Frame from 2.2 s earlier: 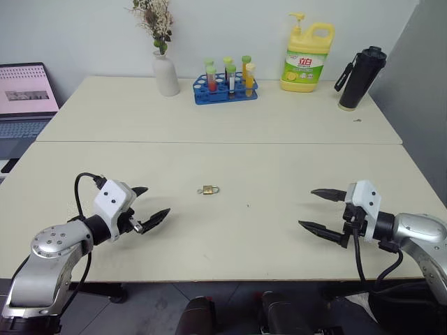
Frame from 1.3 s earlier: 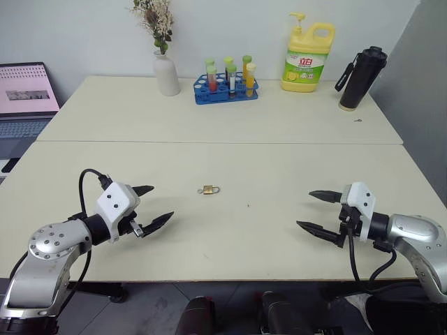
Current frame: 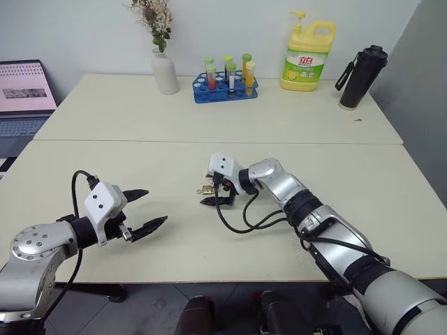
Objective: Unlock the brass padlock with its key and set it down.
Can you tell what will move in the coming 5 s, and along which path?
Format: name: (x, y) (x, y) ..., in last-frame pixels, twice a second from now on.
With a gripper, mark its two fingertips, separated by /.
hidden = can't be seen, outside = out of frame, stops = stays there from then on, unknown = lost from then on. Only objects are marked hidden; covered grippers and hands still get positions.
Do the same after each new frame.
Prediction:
brass padlock: (210, 190) (211, 190) (219, 194) (248, 212) (249, 214) (249, 214) (248, 214) (256, 201) (268, 178) (270, 171) (267, 172)
small silver key: (200, 191) (202, 191) (210, 194) (238, 213) (240, 214) (239, 214) (238, 214) (245, 200) (257, 177) (258, 170) (255, 171)
left gripper: (149, 191)/(168, 216) (154, 191)/(172, 216) (164, 191)/(181, 218) (192, 198)/(205, 229) (200, 203)/(211, 237) (200, 204)/(211, 238) (201, 206)/(212, 238) (214, 194)/(224, 226) (236, 174)/(244, 204) (247, 161)/(256, 189) (249, 163)/(255, 177)
right gripper: (205, 176)/(199, 202) (204, 182)/(199, 201) (212, 189)/(210, 199) (239, 205)/(237, 218) (246, 191)/(240, 219) (245, 199)/(240, 219) (243, 208)/(241, 219) (251, 195)/(249, 206) (263, 172)/(262, 183) (265, 164)/(263, 175) (262, 165)/(260, 176)

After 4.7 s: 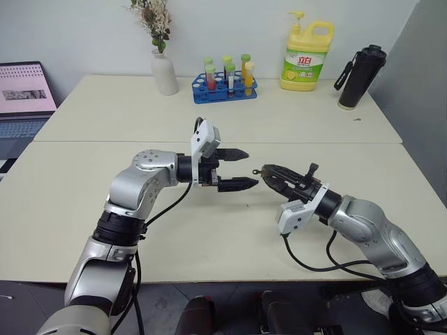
left gripper: (249, 156)/(259, 181) (250, 166)/(254, 175) (255, 168)/(257, 172) (257, 168)/(258, 172) (259, 168)/(260, 171) (258, 159)/(262, 176) (259, 158)/(265, 179) (260, 161)/(266, 181) (264, 166)/(268, 174) (265, 168)/(269, 174) (268, 172)/(271, 177)
right gripper: (263, 166)/(261, 176) (261, 165)/(260, 176) (262, 164)/(261, 175) (262, 164)/(260, 175) (262, 163)/(260, 175) (263, 163)/(261, 174) (263, 163)/(261, 174) (260, 162)/(259, 175) (260, 162)/(260, 177) (277, 158)/(269, 186) (288, 176)/(278, 204)

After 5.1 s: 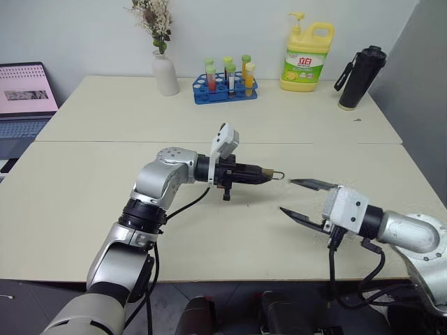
brass padlock: (273, 174) (271, 181) (270, 184) (267, 186) (267, 189) (266, 192) (266, 194) (257, 204) (258, 211) (256, 212) (254, 209)
left gripper: (268, 172)/(272, 178) (268, 179)/(270, 186) (266, 182)/(269, 189) (264, 184)/(267, 191) (264, 185)/(266, 193) (264, 187)/(267, 195) (264, 188)/(267, 197) (256, 199)/(259, 206) (258, 207)/(261, 213) (256, 205)/(260, 214) (246, 189)/(257, 210)
right gripper: (289, 181)/(279, 207) (280, 175)/(279, 181) (277, 178)/(276, 181) (275, 184)/(275, 186) (274, 186)/(274, 189) (272, 191)/(271, 193) (270, 195)/(268, 198) (289, 196)/(285, 224) (284, 199)/(275, 235) (282, 203)/(275, 239) (285, 202)/(278, 237)

